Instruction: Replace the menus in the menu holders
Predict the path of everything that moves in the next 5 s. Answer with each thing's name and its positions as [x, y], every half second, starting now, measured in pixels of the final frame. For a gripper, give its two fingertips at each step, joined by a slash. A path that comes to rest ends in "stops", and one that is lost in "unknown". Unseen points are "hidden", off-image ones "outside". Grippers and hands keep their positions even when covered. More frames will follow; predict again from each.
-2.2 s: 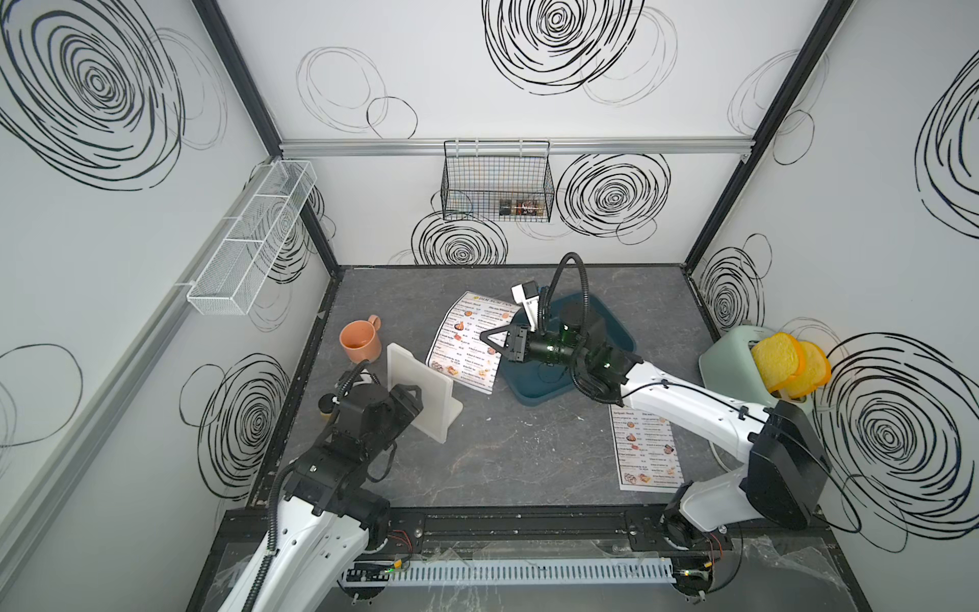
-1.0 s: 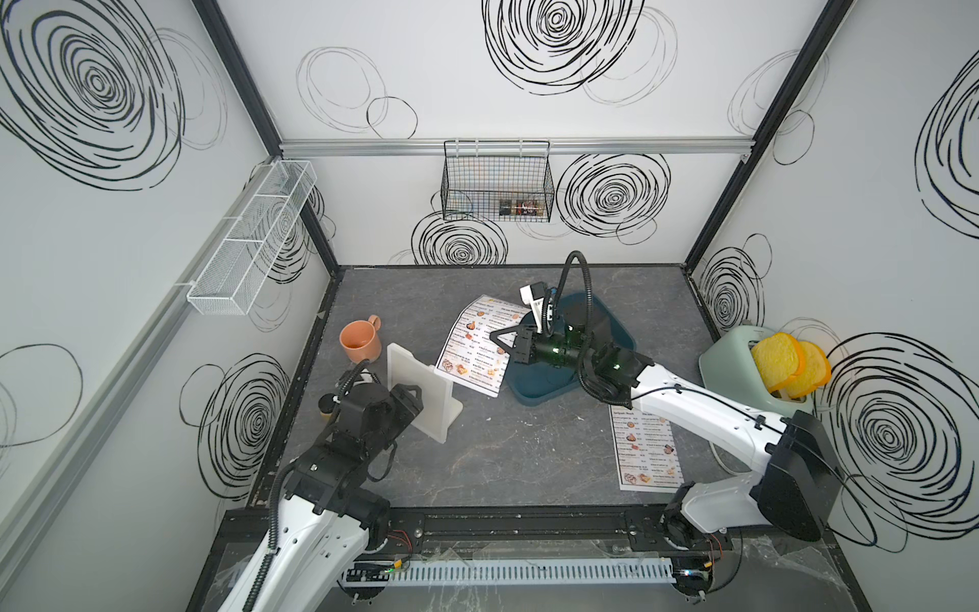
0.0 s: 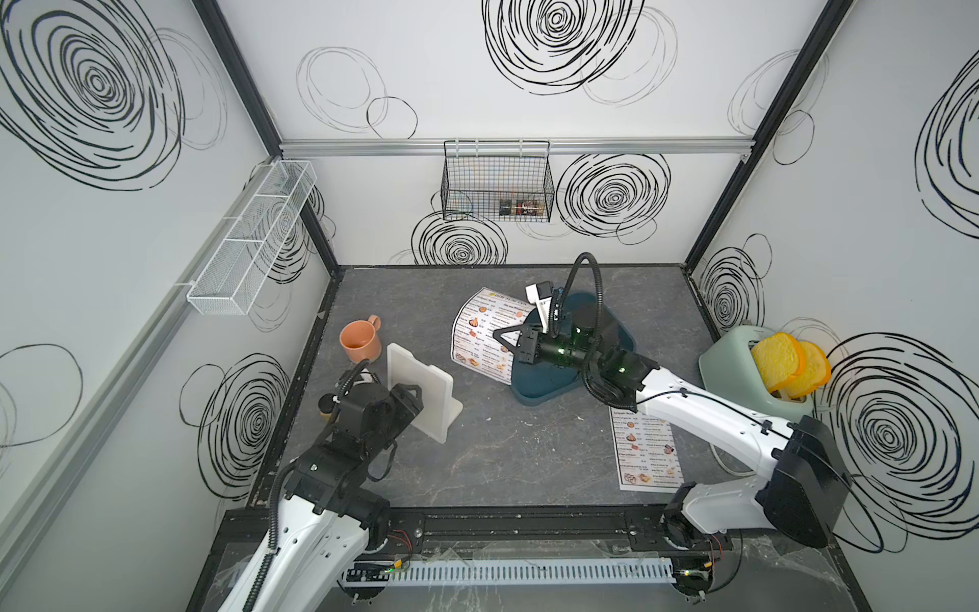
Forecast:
printed menu sheet: [489, 332] [480, 329] [473, 337] [471, 334] [470, 337] [470, 339] [470, 342] [472, 349] stops

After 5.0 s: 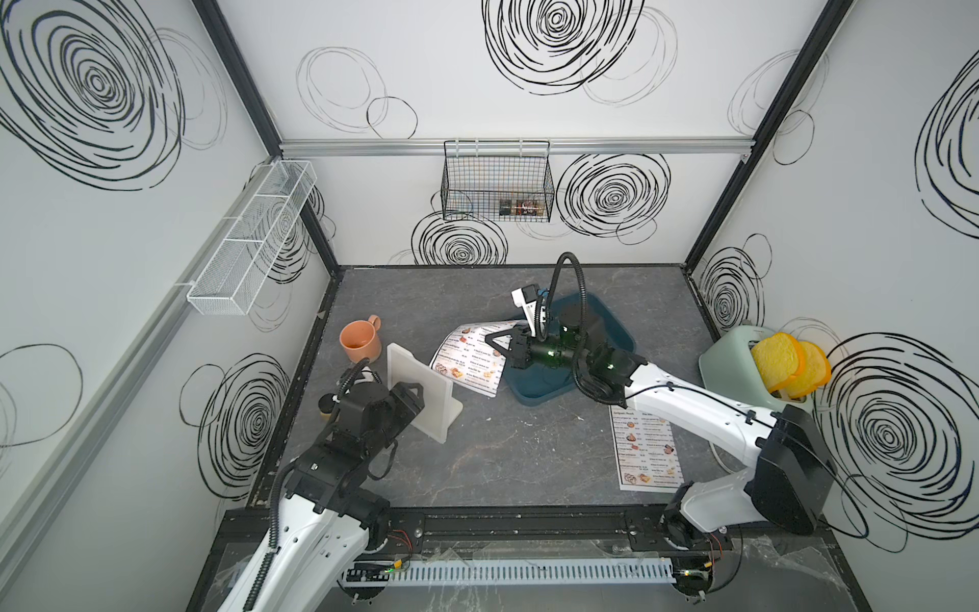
printed menu sheet: [474, 350] [476, 352] [474, 352] [467, 348] [459, 343] [438, 338] [421, 336] [424, 340] [425, 354] stops
robot's left gripper: [404, 404]/[421, 386] [404, 404]/[421, 386] [404, 404]/[421, 386] [404, 404]/[421, 386] [402, 406]/[419, 389] [384, 416]/[401, 396] [382, 420]/[400, 399] [384, 419]/[402, 399] [385, 417]/[403, 397] stops
robot's right gripper: [487, 338]/[487, 338] [488, 338]/[489, 338] [489, 340]/[489, 340] [487, 341]/[488, 341] [466, 337]/[467, 337] [439, 334]/[440, 333] [428, 334]/[428, 333] [429, 344]/[429, 344] [431, 340]/[437, 334] [434, 348]/[436, 346] [437, 341]/[441, 338]

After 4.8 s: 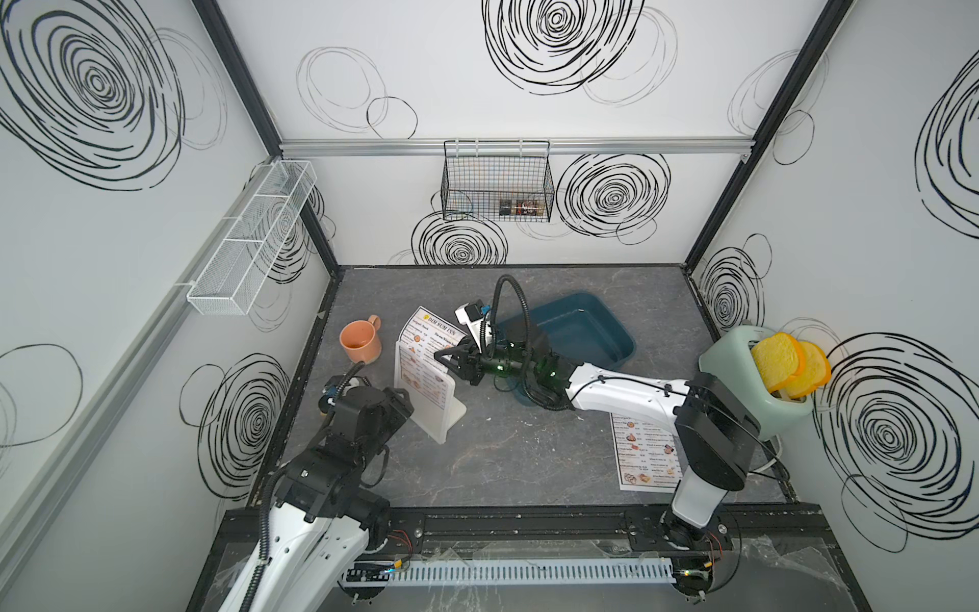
printed menu sheet: [427, 360] [426, 365] [426, 367] [426, 373] [427, 376] [427, 378] [426, 388] [424, 393] [424, 393] [422, 397] [447, 399]
translucent white menu holder: [427, 392] [427, 392] [427, 392] [427, 392] [427, 392] [427, 392] [427, 393] [427, 393] [426, 394] [423, 397] [446, 400]
robot's left gripper: [387, 412]/[406, 392] [387, 410]/[406, 390] [382, 394]/[401, 374] [391, 356]/[413, 337] [429, 331]/[443, 320] [434, 328]/[445, 319] [426, 340]/[439, 331] [427, 349]/[439, 342] [420, 345]/[439, 334] [378, 339]/[399, 326] [370, 366]/[393, 353]
robot's right gripper: [435, 354]/[441, 348] [437, 348]/[438, 347] [439, 355]/[441, 353] [437, 364]/[439, 362] [437, 369]/[442, 363] [437, 368]/[443, 361] [436, 372]/[445, 361] [457, 361]/[471, 345] [451, 383]/[469, 365] [437, 386]/[444, 380] [474, 371]/[475, 368]

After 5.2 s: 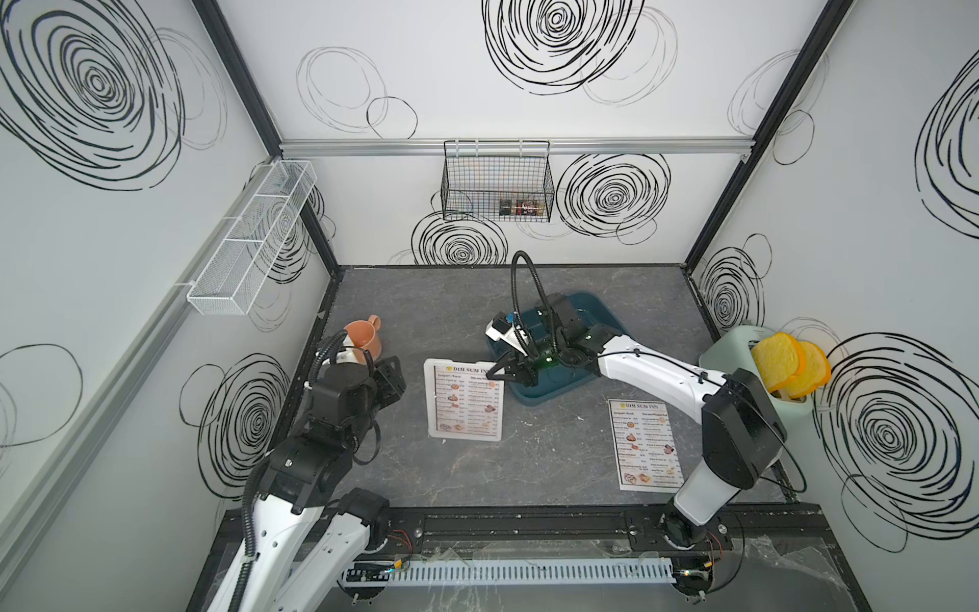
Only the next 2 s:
robot's left gripper: [374, 371]/[397, 359] [370, 374]/[404, 360] [366, 378]/[405, 372] [369, 361]/[407, 356] [378, 351]/[416, 348]
robot's right gripper: [487, 377]/[488, 374] [496, 381]/[499, 358] [634, 345]/[670, 352] [637, 348]/[672, 353] [625, 350]/[660, 350]

